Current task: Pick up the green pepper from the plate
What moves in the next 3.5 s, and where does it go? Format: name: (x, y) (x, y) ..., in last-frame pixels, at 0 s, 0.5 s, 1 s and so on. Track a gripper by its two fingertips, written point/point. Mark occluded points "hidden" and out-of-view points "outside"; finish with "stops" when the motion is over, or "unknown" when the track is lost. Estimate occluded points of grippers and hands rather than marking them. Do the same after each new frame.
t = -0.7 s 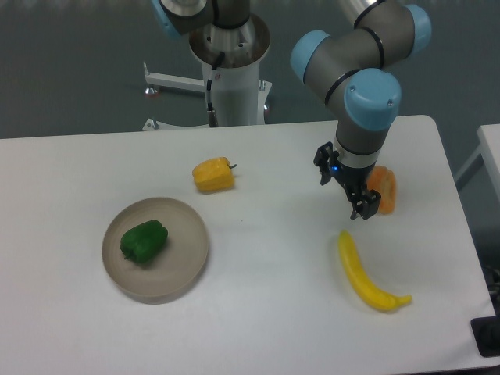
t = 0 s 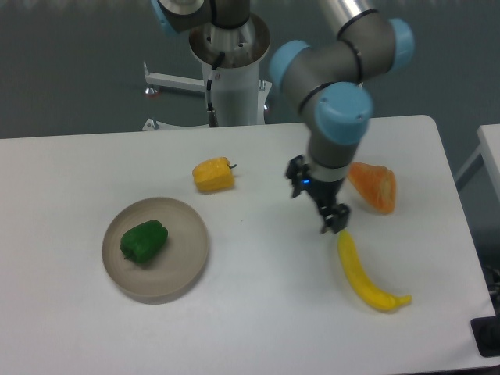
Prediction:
green pepper: (144, 241) (144, 241) (144, 241) (144, 241) (150, 238) (197, 229) (291, 210) (328, 201)
gripper: (334, 226)/(306, 194) (222, 240)/(196, 207) (172, 244)/(145, 214) (159, 251)/(131, 222) (147, 246)/(139, 239) (191, 233)/(182, 227) (298, 215)/(288, 209) (340, 204)/(333, 198)

